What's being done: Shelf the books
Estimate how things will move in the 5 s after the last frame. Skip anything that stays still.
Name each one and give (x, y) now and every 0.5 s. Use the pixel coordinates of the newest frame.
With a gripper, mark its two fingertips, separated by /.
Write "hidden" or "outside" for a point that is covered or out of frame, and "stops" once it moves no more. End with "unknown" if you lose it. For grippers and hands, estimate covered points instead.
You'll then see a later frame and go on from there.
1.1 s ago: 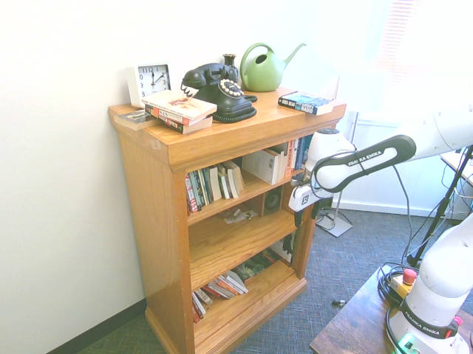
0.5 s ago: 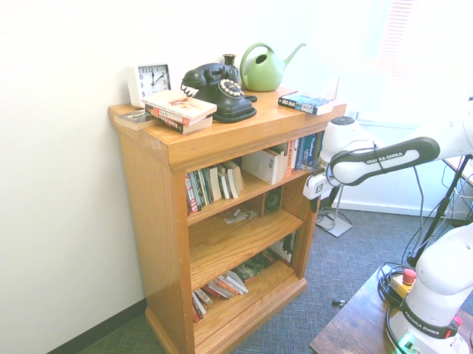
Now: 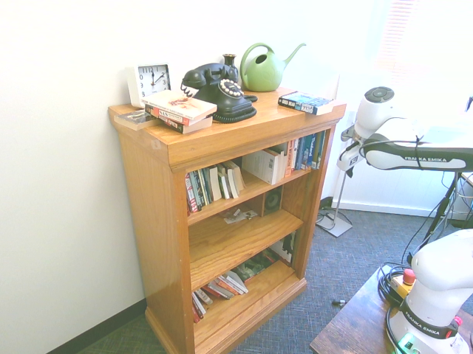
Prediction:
blue paperback book: (305, 103) (305, 103) (305, 103) (305, 103) (305, 103) (305, 103) hidden hidden hidden hidden (324, 119)
robot gripper: (350, 177)/(361, 169) (344, 150)/(353, 139) (325, 135)/(333, 119) (315, 124)/(321, 104) (311, 121)/(315, 99) (306, 120)/(310, 98) (304, 117)/(307, 96) (303, 113)/(305, 101) (303, 112)/(305, 103) (310, 112)/(314, 104) (325, 129)/(331, 125)

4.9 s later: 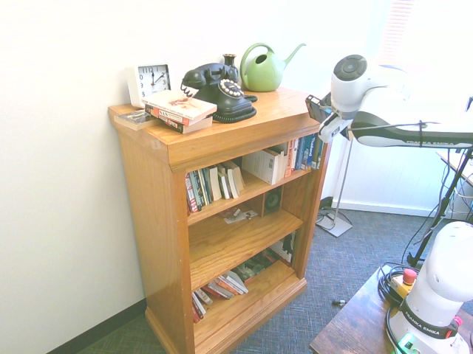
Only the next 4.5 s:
blue paperback book: (324, 114) (324, 165) (299, 184) (285, 182) (272, 175) (263, 173) (256, 173) (248, 173) stops
robot gripper: (324, 124)/(330, 119) (327, 174)/(333, 170) (303, 192)/(309, 187) (288, 190)/(293, 185) (275, 182)/(280, 178) (265, 181)/(271, 177) (256, 181)/(262, 177) (246, 181)/(252, 177) (243, 179)/(249, 176) (242, 178)/(248, 174)

